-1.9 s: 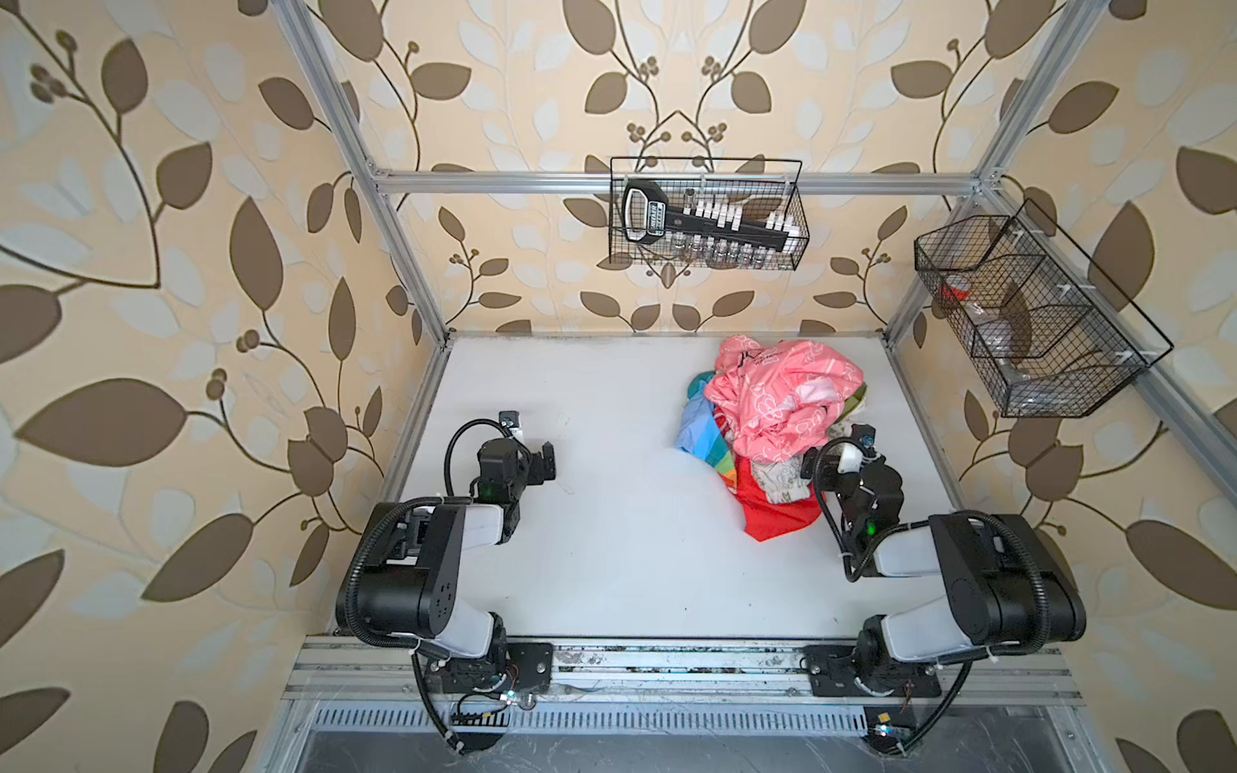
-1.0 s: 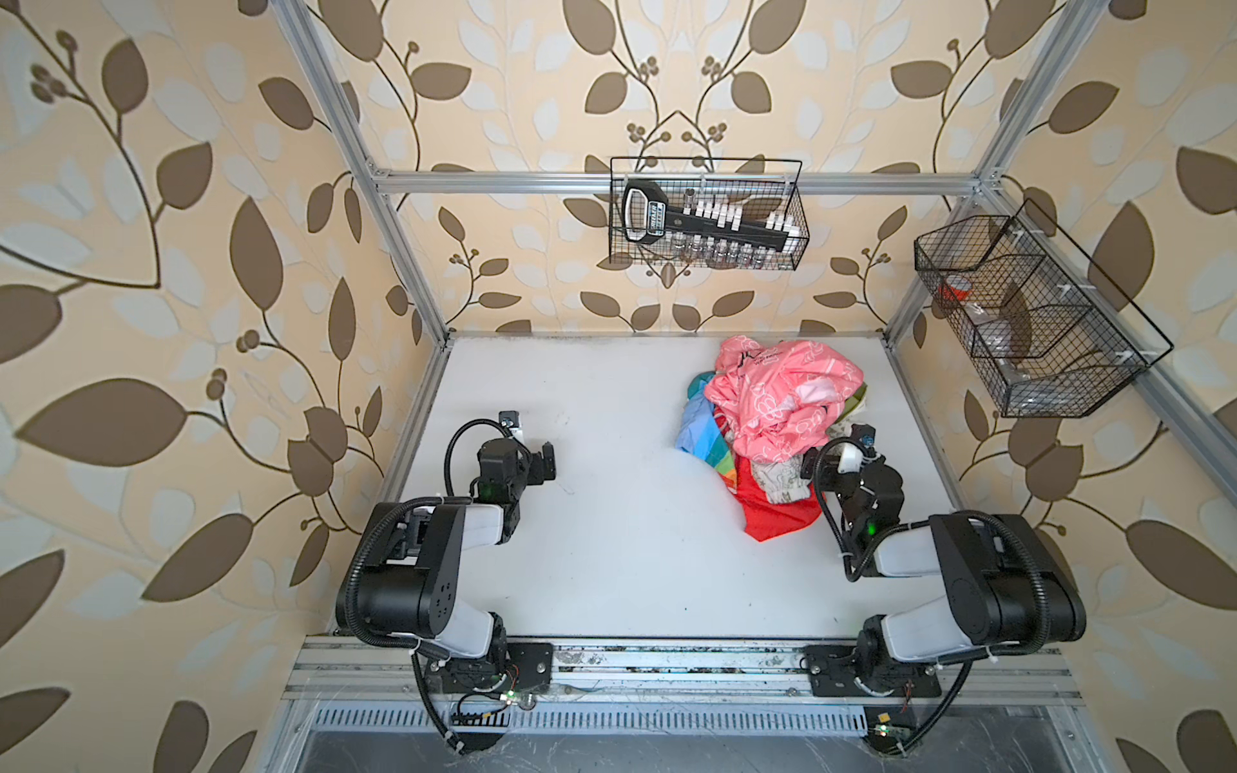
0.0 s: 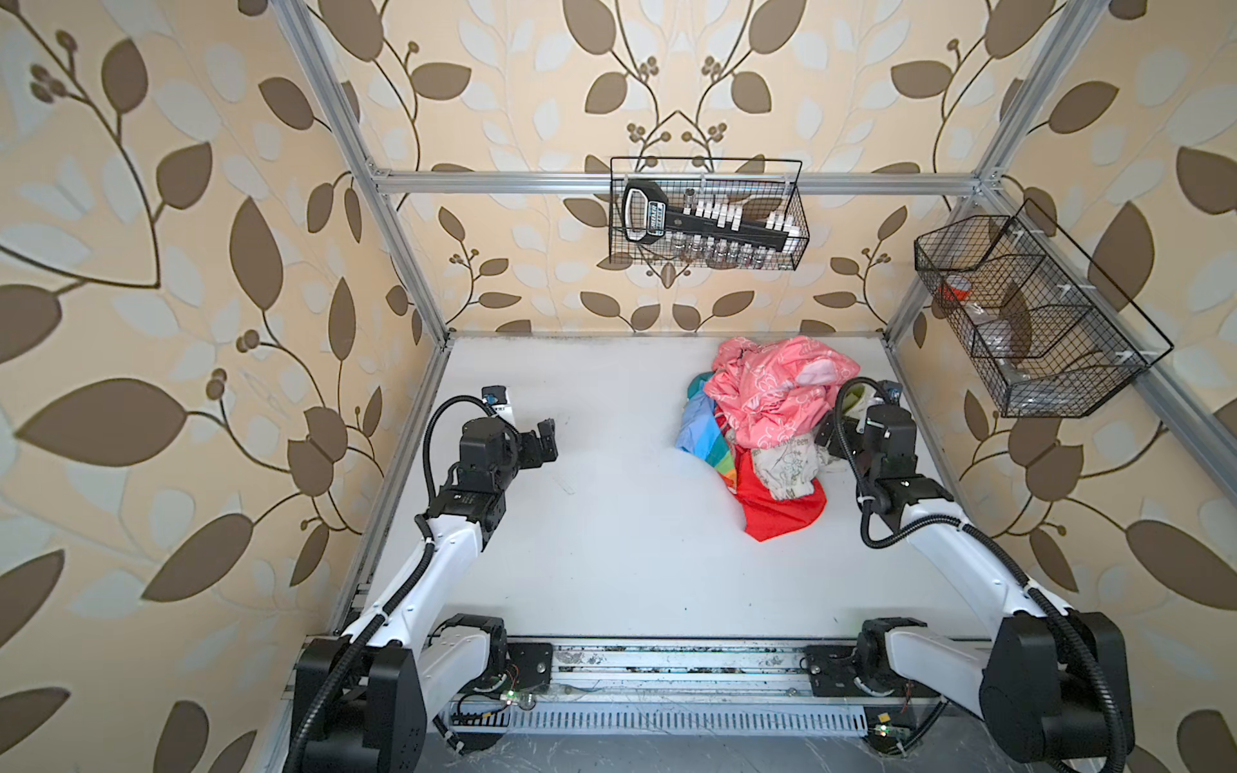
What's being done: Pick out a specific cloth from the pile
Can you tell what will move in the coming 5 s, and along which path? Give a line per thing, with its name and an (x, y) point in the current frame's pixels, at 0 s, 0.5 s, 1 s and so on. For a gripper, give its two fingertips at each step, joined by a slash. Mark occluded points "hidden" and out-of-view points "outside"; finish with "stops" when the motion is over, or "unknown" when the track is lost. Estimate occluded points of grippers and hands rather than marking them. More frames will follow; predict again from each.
rainbow and red cloth: (746, 460) (746, 460) (746, 460) (746, 460) (746, 460) (746, 460) (749, 461) (763, 464) (778, 461) (759, 446) (716, 427)
pink cloth: (781, 386) (781, 386) (782, 386) (783, 386) (783, 386) (783, 386) (784, 386) (793, 384) (807, 387) (808, 395) (795, 403)
left gripper: (555, 454)/(551, 423) (611, 467)/(590, 441) (636, 476)/(610, 451) (638, 482)/(613, 455) (638, 483)/(613, 456) (638, 481)/(611, 454) stops
right gripper: (818, 443)/(823, 415) (816, 444)/(822, 415) (753, 453)/(757, 425) (697, 466)/(696, 439) (685, 463)/(682, 436) (679, 458)/(677, 432) (687, 449)/(683, 431) (709, 405)/(708, 393) (730, 370)/(730, 361) (724, 338)/(725, 328) (700, 302)/(701, 293)

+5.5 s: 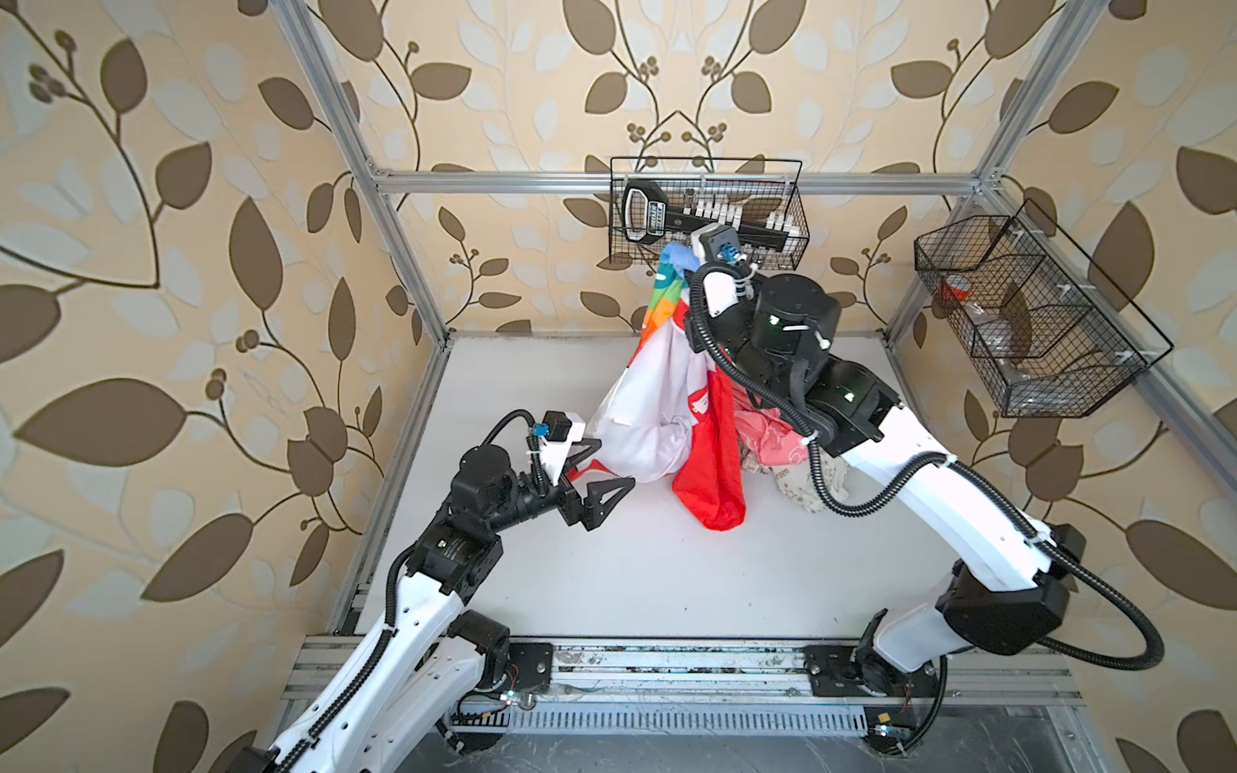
rainbow and red cloth: (673, 408) (636, 414) (626, 458) (599, 447) (572, 437) (535, 426) (537, 423) (544, 426) stops
off-white patterned cloth: (802, 470) (792, 466) (791, 460) (791, 460) (791, 460) (791, 460) (791, 460) (791, 460) (786, 460) (780, 460) (774, 455)
left gripper: (636, 481)/(601, 443) (634, 491)/(593, 448) (624, 495)/(578, 456) (625, 492)/(579, 455) (626, 489)/(580, 454) (628, 489)/(581, 454) (628, 489)/(582, 454) (628, 489)/(582, 454) (631, 480)/(597, 454) (569, 463)/(559, 436) (548, 474)/(544, 445)
right gripper: (677, 267)/(678, 257) (595, 311)/(597, 301) (630, 437)/(630, 427) (598, 437)/(598, 427) (567, 437)/(567, 427) (540, 427)/(542, 418) (552, 442)/(550, 420) (583, 457)/(574, 432) (682, 446)/(663, 416) (750, 455)/(738, 424) (782, 467)/(777, 436)

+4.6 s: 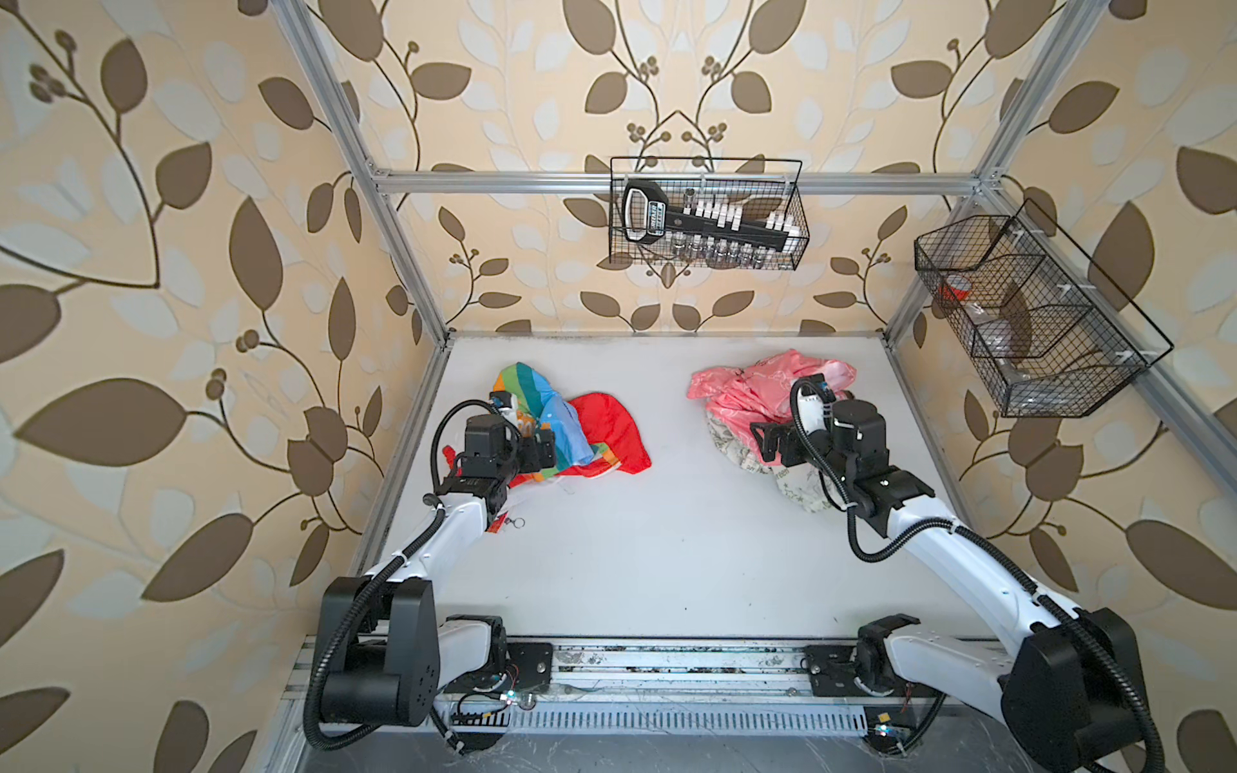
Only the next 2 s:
right gripper: (761, 458)/(752, 427) (787, 470)/(783, 439) (795, 472)/(795, 440) stops

